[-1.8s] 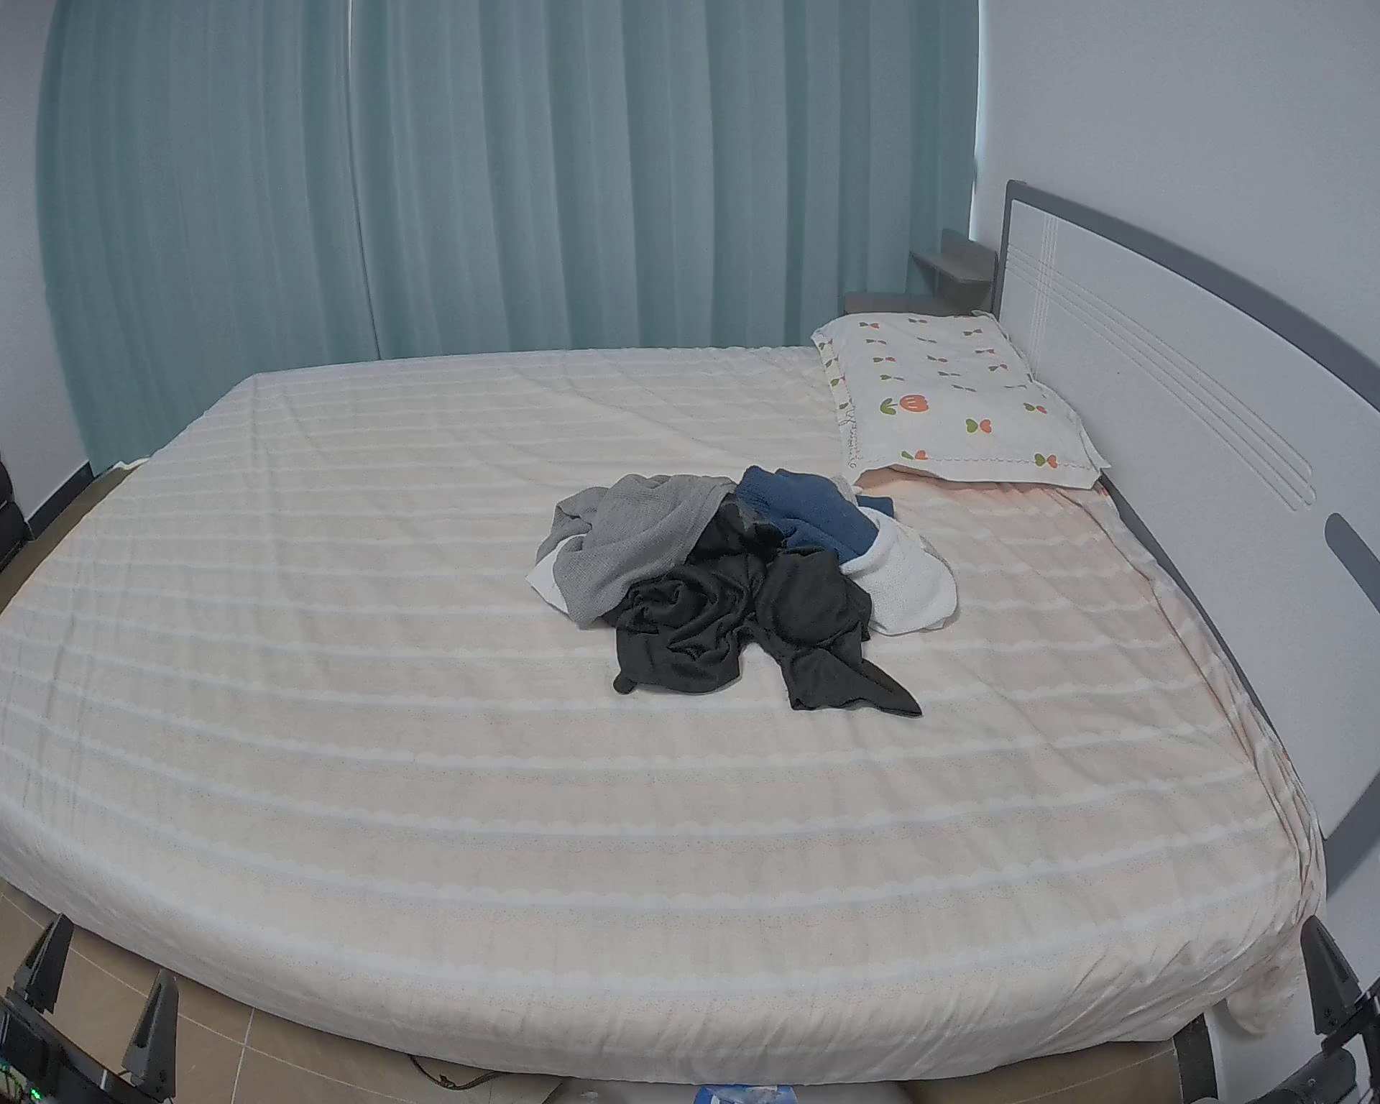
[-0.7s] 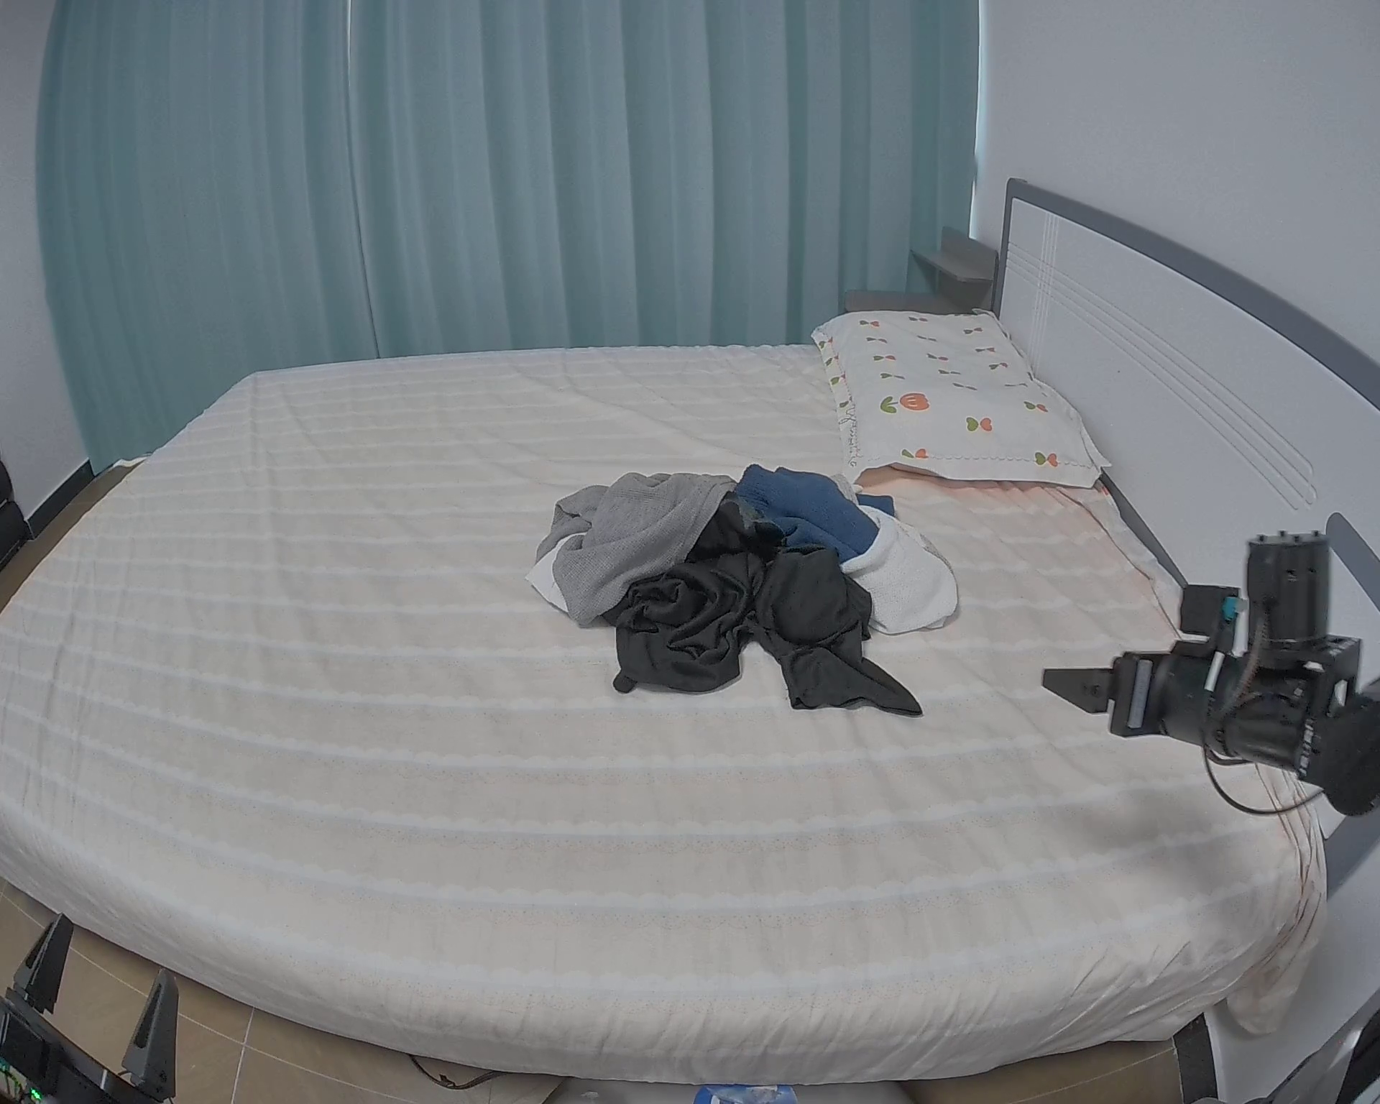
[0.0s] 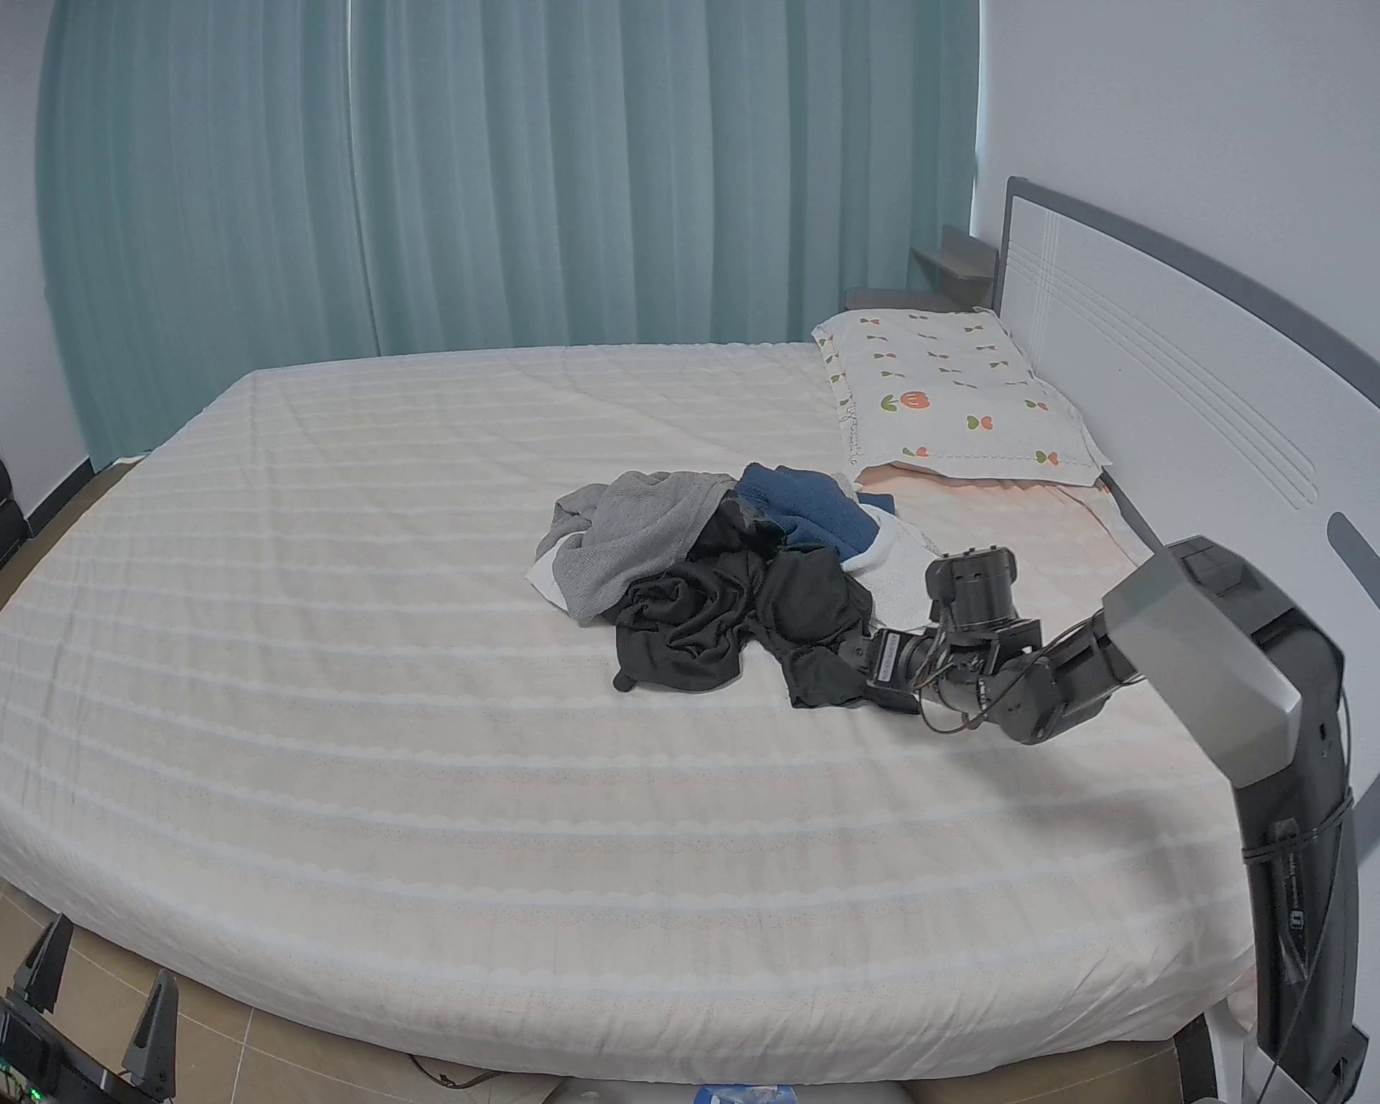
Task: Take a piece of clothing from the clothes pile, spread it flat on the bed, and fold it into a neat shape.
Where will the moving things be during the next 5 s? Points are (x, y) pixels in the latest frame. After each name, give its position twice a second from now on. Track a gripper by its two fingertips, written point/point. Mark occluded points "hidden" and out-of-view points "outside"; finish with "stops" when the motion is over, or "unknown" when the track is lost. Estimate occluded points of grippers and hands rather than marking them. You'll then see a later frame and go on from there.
black T-shirt: (753, 625) (753, 625) (753, 625) (770, 645) (788, 666) (806, 686) (823, 683) (838, 679) (851, 673) (865, 668) (872, 663)
robot's left gripper: (70, 920)/(167, 975) (70, 920)/(167, 975) (70, 920)/(167, 975) (70, 920)/(167, 975) (70, 920)/(167, 975) (70, 918)/(171, 978) outside/(69, 824) (226, 767)/(329, 822) (428, 763)/(540, 799) (569, 747)/(674, 773) (612, 723)/(709, 743)
robot's right gripper: (849, 639)/(930, 657) (827, 662)/(907, 678) (861, 673)/(867, 674) (883, 695)/(890, 696) (920, 726)/(928, 728) (965, 716)/(972, 719) (994, 670)/(1000, 673) (1008, 619)/(1014, 622) (1029, 604)/(1034, 608) (1038, 590)/(1043, 595) (1048, 564)/(1052, 569)

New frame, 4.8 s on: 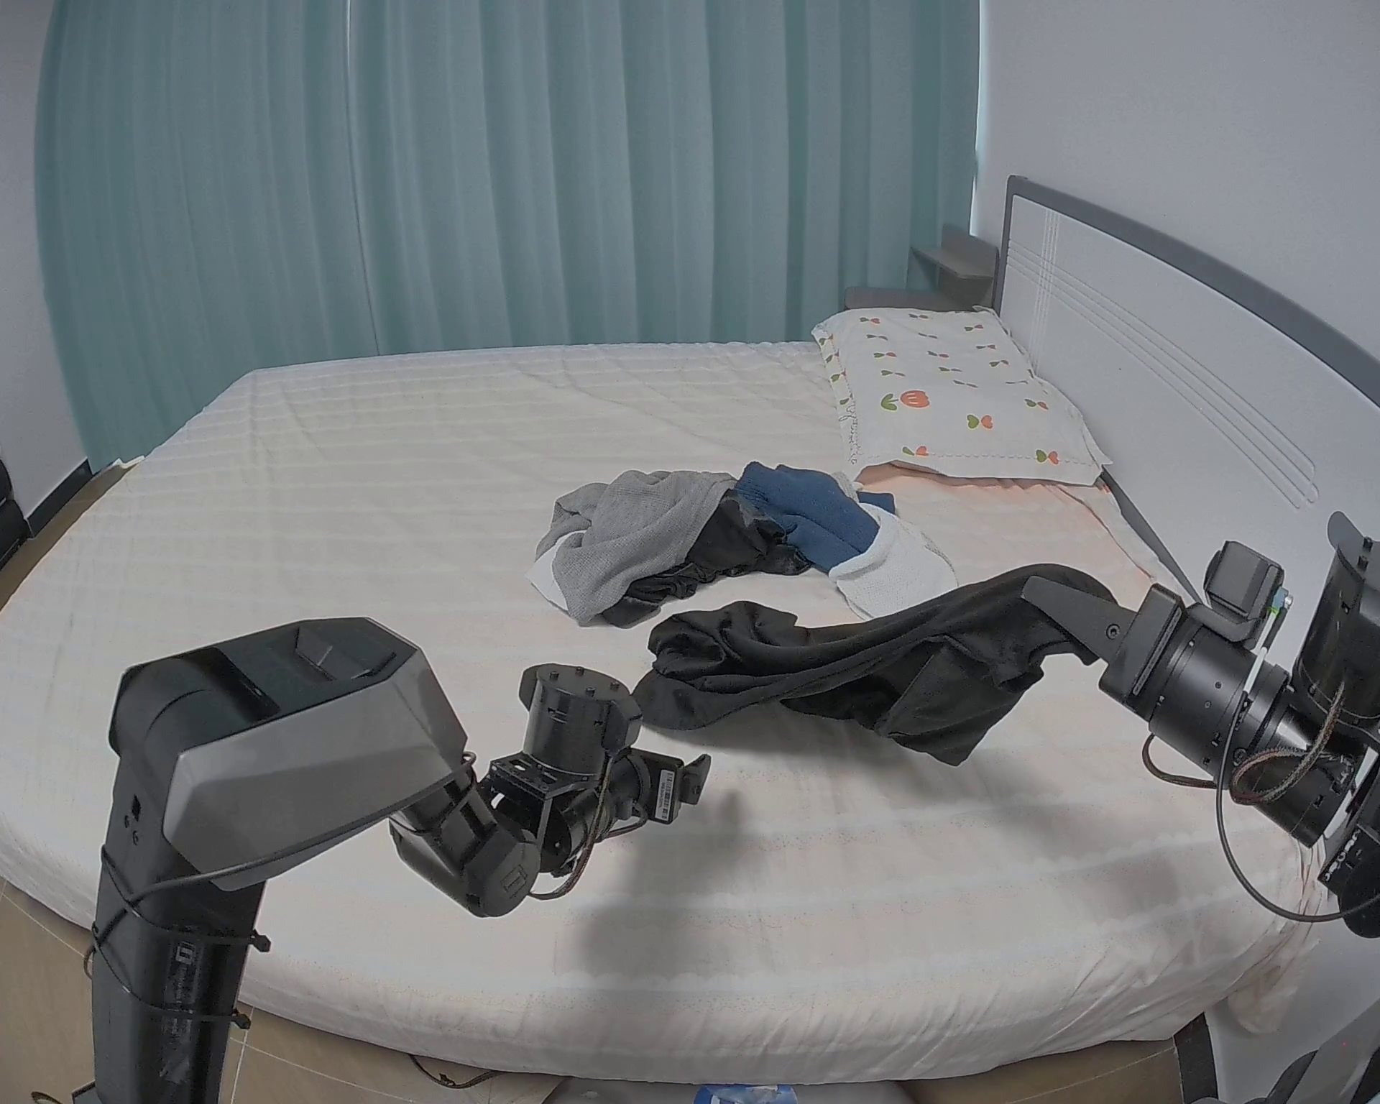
black T-shirt: (873, 664) (869, 661) (866, 658) (856, 663) (824, 700) (791, 737) (791, 744) (772, 718) (774, 712) (793, 707) (792, 707)
robot's left gripper: (600, 736)/(700, 759) (637, 708)/(706, 713) (643, 713)/(649, 712) (550, 566)/(556, 563) (485, 514)/(491, 509) (510, 641)/(515, 637) (545, 717)/(550, 713) (545, 732)/(551, 728) (538, 714)/(543, 710) (525, 704)/(530, 701) (516, 690)/(521, 685)
robot's right gripper: (1040, 572)/(1045, 577) (1054, 568)/(1059, 573) (1039, 571)/(1044, 576) (1052, 477)/(1057, 482) (1097, 430)/(1102, 436) (1050, 608)/(1055, 613) (1013, 628)/(1017, 632) (1002, 645)/(1007, 649) (1001, 643)/(1006, 647) (1004, 626)/(1010, 630) (1009, 583)/(1014, 588)

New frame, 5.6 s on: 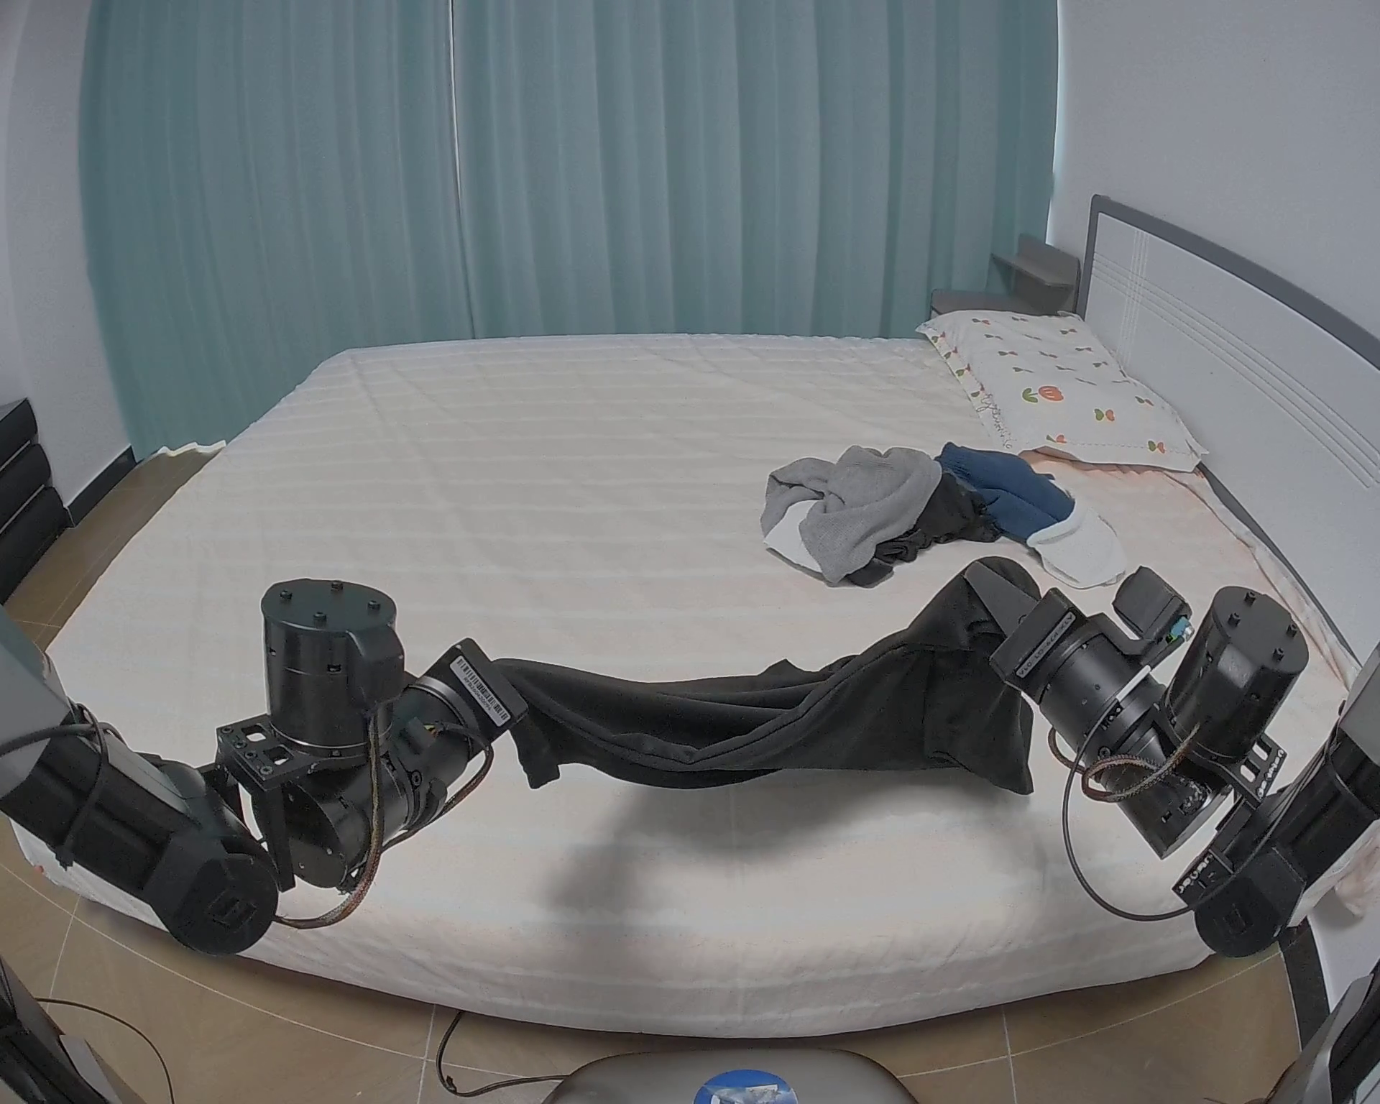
black T-shirt: (789, 707) (787, 715) (785, 723) (788, 738) (803, 704) (805, 579) (788, 599) (770, 666) (763, 744) (760, 791) (759, 804)
robot's left gripper: (497, 682)/(502, 678) (488, 674)/(493, 670) (486, 676)/(491, 671) (484, 692)/(489, 688) (463, 684)/(469, 679) (387, 483)/(392, 476) (418, 416)/(423, 410) (469, 445)/(473, 441) (524, 547)/(528, 544) (522, 641)/(581, 585) (479, 668)/(539, 610)
robot's right gripper: (982, 560)/(987, 565) (949, 548)/(955, 553) (955, 560)/(961, 564) (1001, 609)/(1007, 613) (1111, 568)/(1115, 572) (1204, 250)/(1208, 259) (1082, 223)/(1088, 231) (986, 280)/(992, 286) (929, 440)/(934, 444) (891, 540)/(938, 566) (947, 565)/(1011, 601)

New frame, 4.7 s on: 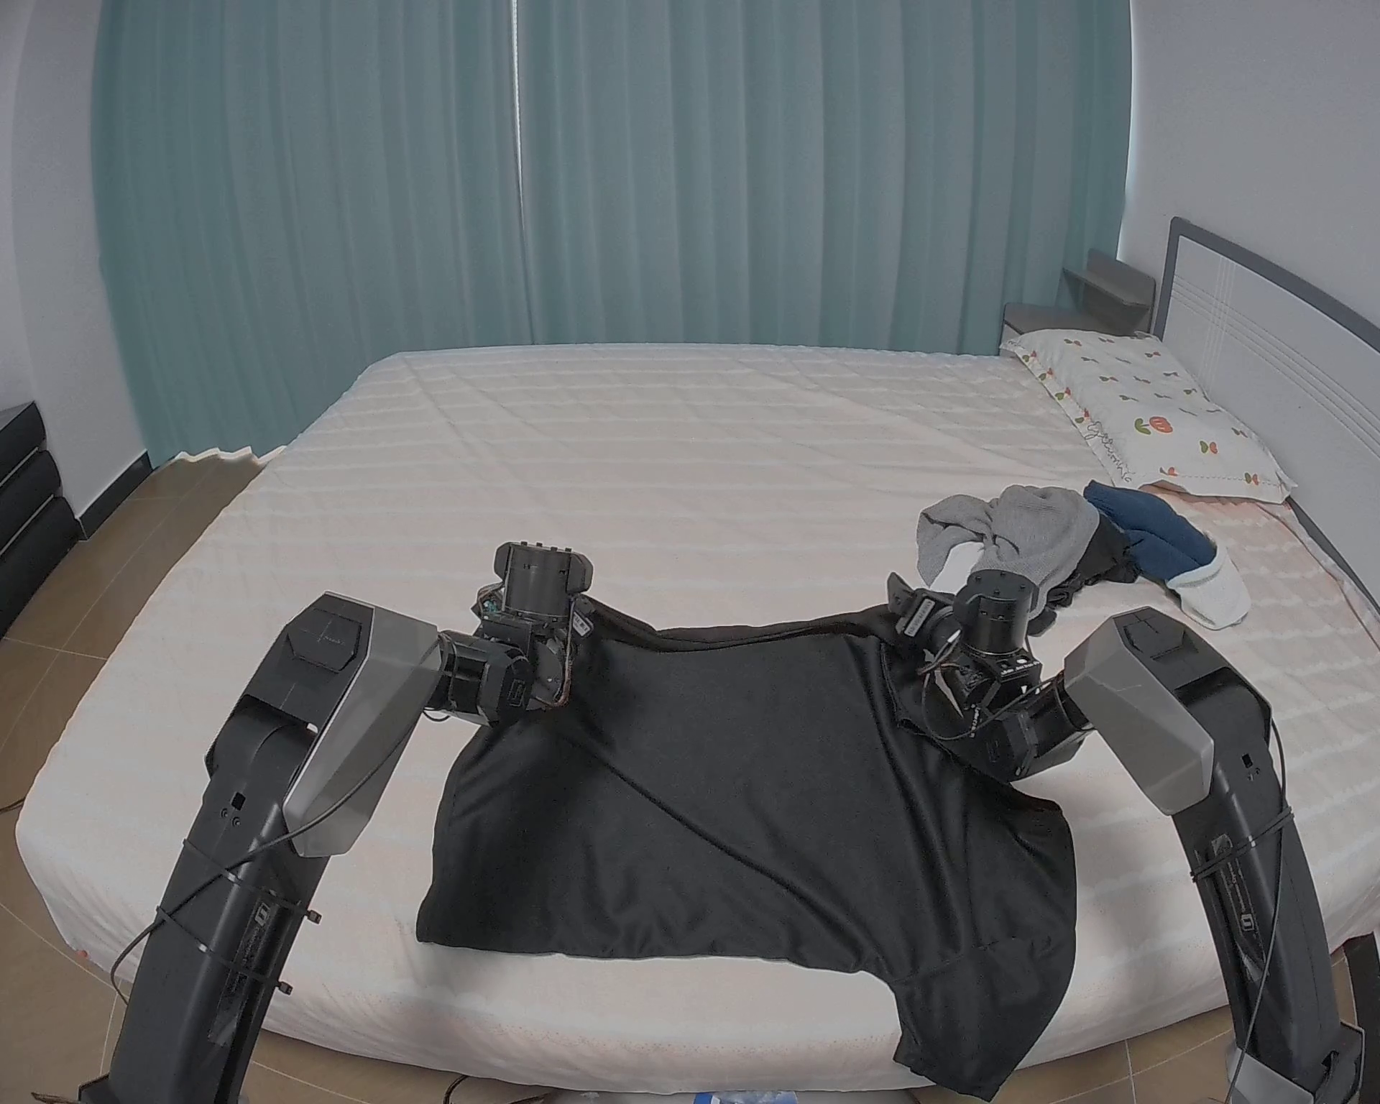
robot's left gripper: (506, 663)/(569, 605) (468, 671)/(530, 613) (459, 695)/(521, 629) (448, 773)/(506, 699) (455, 784)/(507, 703) (452, 787)/(503, 706) (449, 792)/(500, 711) (449, 793)/(500, 712) (448, 793)/(499, 712) stops
robot's right gripper: (906, 569)/(973, 603) (955, 561)/(1019, 597) (937, 610)/(1005, 640) (900, 666)/(978, 676) (893, 708)/(970, 706) (939, 686)/(943, 686) (951, 682)/(957, 682) (897, 697)/(972, 700) (935, 699)/(938, 699) (960, 675)/(964, 675) (983, 674)/(992, 675)

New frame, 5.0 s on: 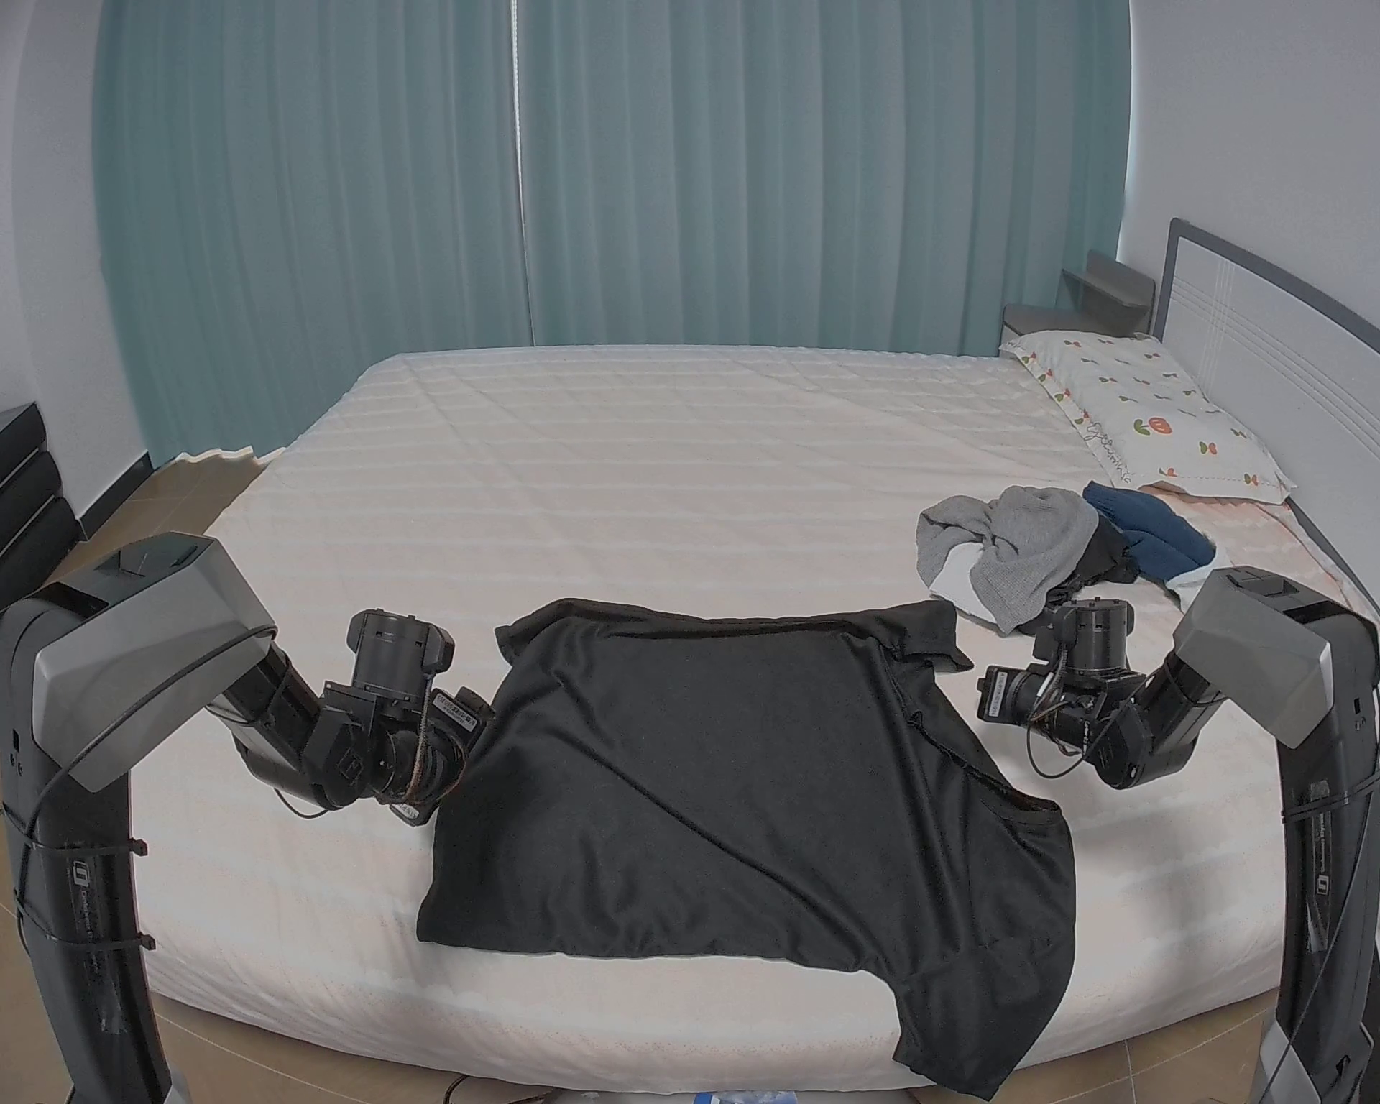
black T-shirt: (759, 804) (759, 804) (756, 808) (749, 816) (741, 824) stops
robot's left gripper: (439, 797)/(489, 717) (400, 856)/(476, 801) (413, 922)/(505, 887) (448, 928)/(454, 927) (379, 959)/(385, 958) (337, 963)/(343, 963) (309, 942)/(407, 932) (372, 873)/(450, 812) (421, 859)/(485, 787) (426, 871)/(491, 800) (427, 871)/(492, 800)
robot's right gripper: (983, 674)/(992, 675) (966, 698)/(1036, 714) (1003, 729)/(1068, 754) (1024, 801)/(1085, 826) (1024, 857)/(1088, 875) (1010, 786)/(1078, 806) (903, 680)/(979, 712) (808, 681)/(883, 722) (852, 641)/(917, 687) (950, 603)/(1005, 653) (978, 625)/(1032, 677)

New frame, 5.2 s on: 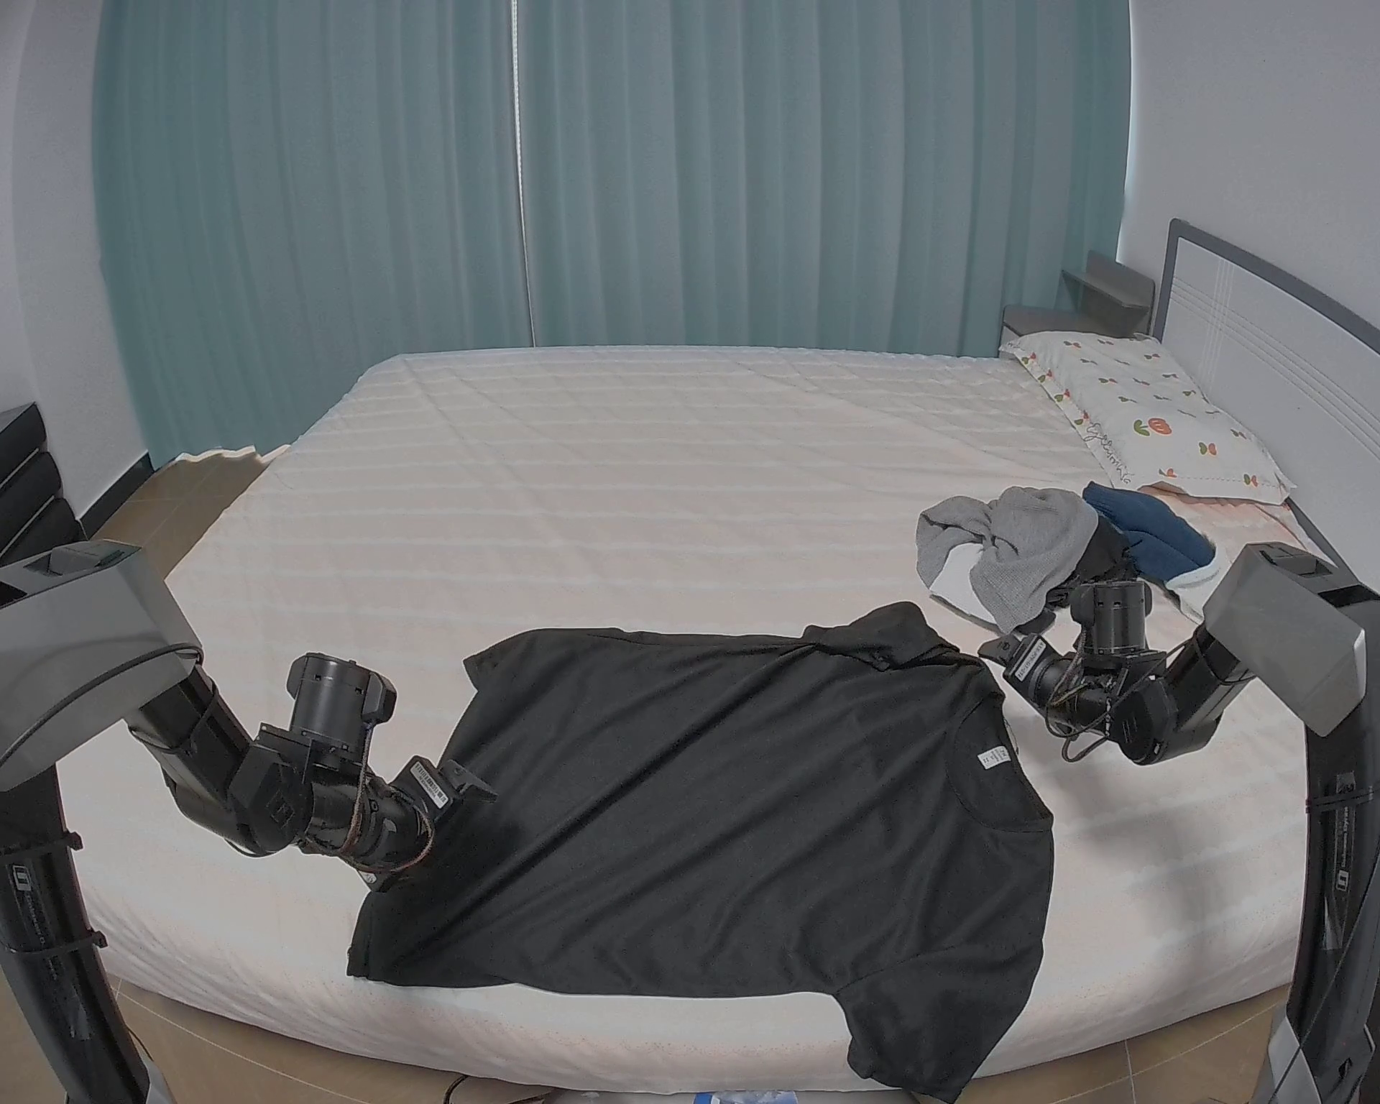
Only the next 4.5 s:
black T-shirt: (731, 826) (731, 826) (729, 832) (728, 837) (726, 830) (721, 798) (728, 791) (747, 795) (750, 825) (750, 837)
robot's left gripper: (427, 870)/(491, 799) (426, 861)/(490, 789) (424, 839)/(484, 763) (416, 836)/(476, 760) (407, 836)/(466, 760) (405, 781)/(459, 702) (392, 776)/(439, 695) (391, 775)/(437, 694) (398, 739)/(442, 657) (447, 670)/(496, 599)
robot's right gripper: (986, 642)/(1040, 695) (998, 674)/(1040, 739) (998, 698)/(1028, 770) stops

